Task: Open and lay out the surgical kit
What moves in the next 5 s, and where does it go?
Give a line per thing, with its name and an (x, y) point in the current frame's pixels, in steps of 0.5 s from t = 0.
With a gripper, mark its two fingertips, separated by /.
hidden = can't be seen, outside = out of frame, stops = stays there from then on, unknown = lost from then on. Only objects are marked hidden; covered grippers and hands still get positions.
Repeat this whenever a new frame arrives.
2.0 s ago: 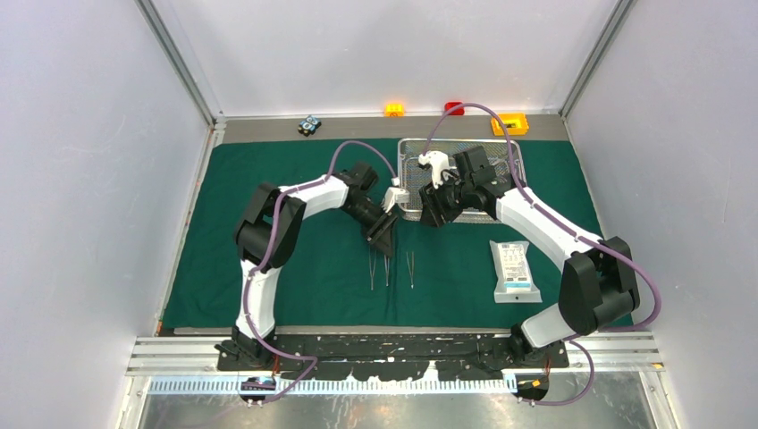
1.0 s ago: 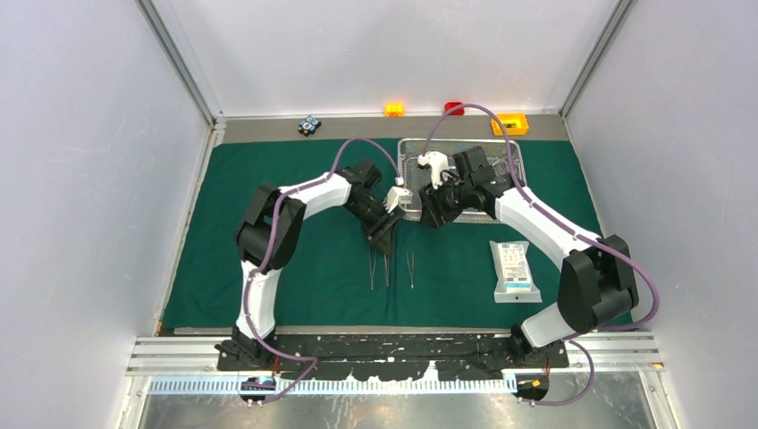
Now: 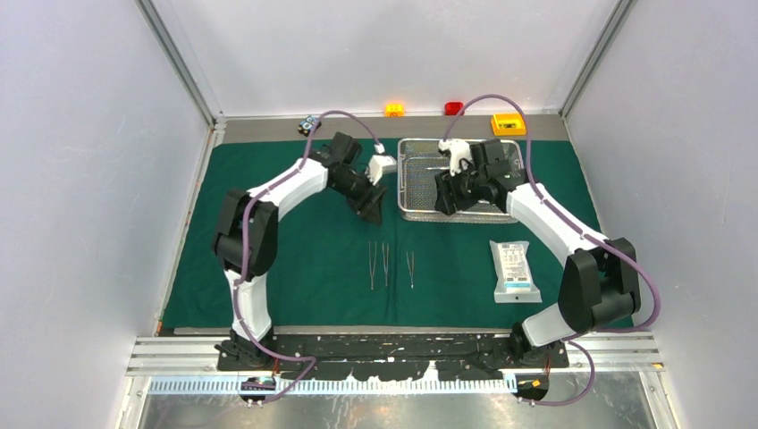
steel tweezers: hidden hidden hidden (477, 171) (477, 171) (477, 173) (479, 171) (481, 167) (472, 176) (452, 192) (433, 208)
robot's left gripper: (375, 213)/(381, 222) (327, 173)/(343, 180) (303, 167)/(327, 169) (310, 174)/(332, 175) (310, 165)/(332, 168) (312, 165)/(334, 167) (313, 165)/(334, 167) (315, 166)/(335, 169) (343, 163)/(359, 167) (394, 165)/(404, 166) (415, 167)/(419, 168)
robot's right gripper: (436, 208)/(450, 201) (462, 173)/(479, 166) (484, 166)/(498, 165) (487, 157)/(500, 159) (493, 163)/(506, 166) (493, 160)/(503, 164) (494, 161)/(496, 161) (492, 160)/(493, 160) (480, 147)/(480, 147) (438, 180)/(439, 179) (425, 198)/(425, 198)

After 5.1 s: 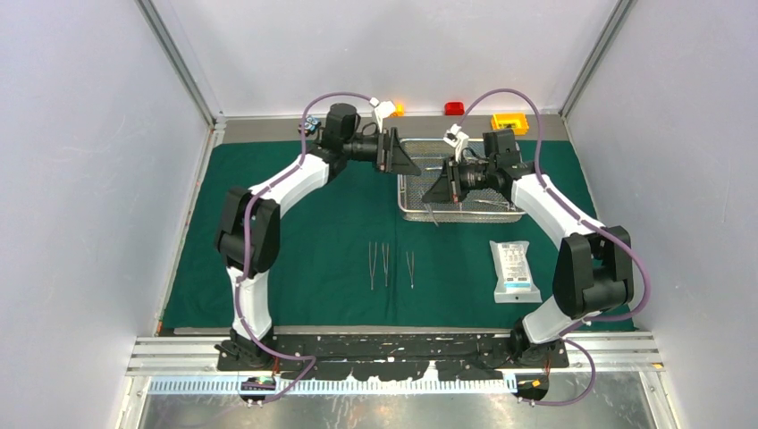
steel tweezers: (431, 210) (431, 210) (432, 209) (434, 209) (434, 209) (432, 207) (427, 200) (425, 196) (426, 193) stops
robot's left gripper: (413, 170)/(420, 171) (414, 182)/(426, 180) (414, 187)/(425, 184) (421, 189)/(427, 187) (427, 189)/(429, 187) (428, 188)/(428, 188) (424, 191)/(424, 191) (425, 184)/(425, 184) (424, 173)/(424, 173) (411, 171)/(416, 172) (413, 171)/(424, 171)
robot's right gripper: (424, 200)/(424, 200) (423, 202)/(424, 201) (424, 200)/(425, 199) (426, 200)/(426, 199) (425, 200)/(426, 200) (425, 201)/(426, 200) (421, 212)/(434, 202) (418, 218)/(427, 207) (419, 214)/(419, 213) (425, 207)/(426, 206) (423, 205)/(424, 205)

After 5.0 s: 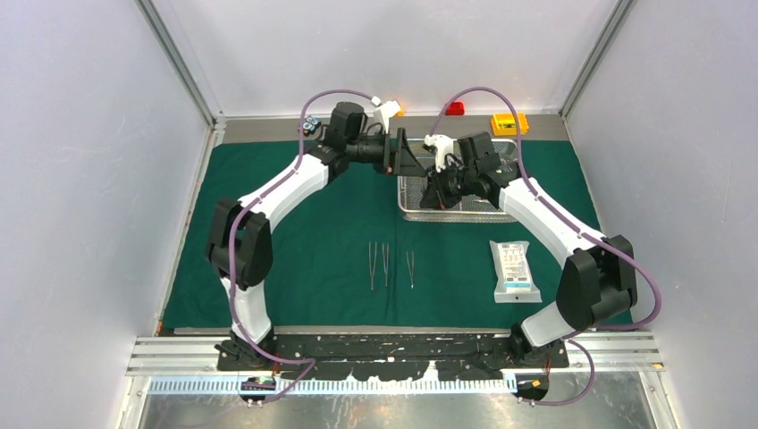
steel tweezers: (424, 187) (424, 187) (423, 188) (416, 191) (418, 188) (418, 186) (417, 182) (417, 181) (417, 182) (415, 188) (407, 215)
robot's left gripper: (413, 171)/(425, 172) (419, 178)/(429, 178) (426, 182)/(426, 182) (417, 184)/(417, 184) (420, 180)/(420, 180) (418, 180)/(419, 182) (402, 171)/(414, 170) (408, 174)/(419, 172) (412, 177)/(418, 176) (416, 177)/(416, 177) (407, 206)/(407, 206)
robot's right gripper: (423, 205)/(424, 204) (424, 205)/(424, 205) (423, 207)/(426, 206) (422, 213)/(432, 202) (418, 215)/(420, 211) (418, 213)/(418, 213) (421, 203)/(421, 203) (423, 202)/(423, 202) (423, 203)/(423, 203) (423, 206)/(423, 205) (422, 222)/(432, 211)

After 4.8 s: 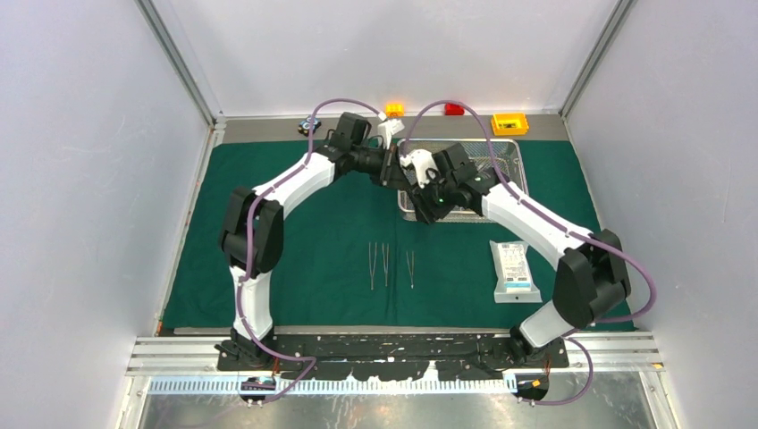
steel tweezers: (412, 199) (396, 251) (397, 257) (399, 263) stops
robot's left gripper: (412, 189)/(412, 189) (400, 241)/(400, 241) (403, 256)/(403, 256) (404, 257)/(404, 257) (405, 256)/(406, 257) (403, 253)/(405, 255) (400, 250)/(403, 253) (400, 248)/(403, 252) (399, 243)/(402, 247) (397, 236)/(400, 242) (394, 234)/(400, 240)
robot's right gripper: (418, 219)/(428, 209) (431, 219)/(441, 209) (432, 221)/(441, 211) stops

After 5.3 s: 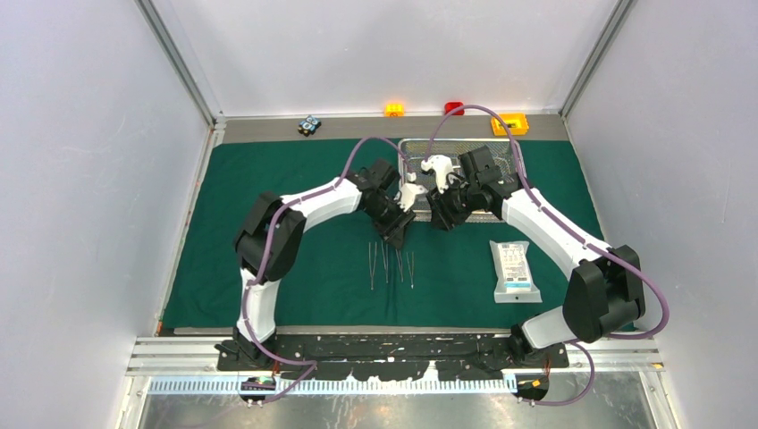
robot's left gripper: (398, 241)/(403, 247) (399, 243)/(402, 247) (401, 246)/(402, 248) (403, 249)/(403, 249) (404, 250)/(404, 250) (403, 251)/(403, 251) (403, 245)/(405, 250) (391, 222)/(395, 230) (354, 178)/(374, 204) (318, 169)/(344, 191) (329, 179)/(352, 199)
robot's right gripper: (432, 226)/(439, 219) (432, 226)/(439, 219) (432, 226)/(439, 219) (432, 227)/(439, 219) (432, 227)/(439, 220) (433, 228)/(440, 221) (433, 228)/(440, 221) (443, 213)/(454, 205) (465, 175)/(483, 167) (465, 163)/(482, 156) (466, 166)/(480, 162)

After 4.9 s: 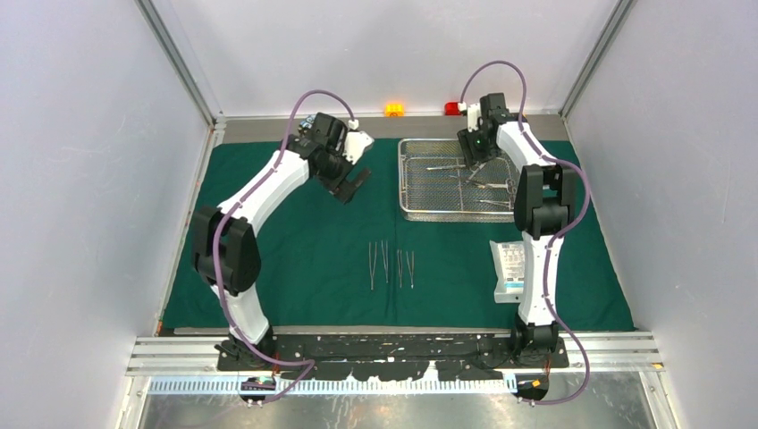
robot's left gripper: (327, 178)/(351, 199) (338, 176)/(361, 195) (342, 174)/(365, 192) (345, 174)/(367, 192) (346, 175)/(368, 192) (348, 176)/(370, 193) stops
robot's right gripper: (466, 166)/(480, 161) (464, 175)/(480, 170) (477, 158)/(489, 157) (481, 156)/(492, 157) (484, 157)/(490, 158) (485, 157)/(487, 158) (483, 155)/(483, 155) stops

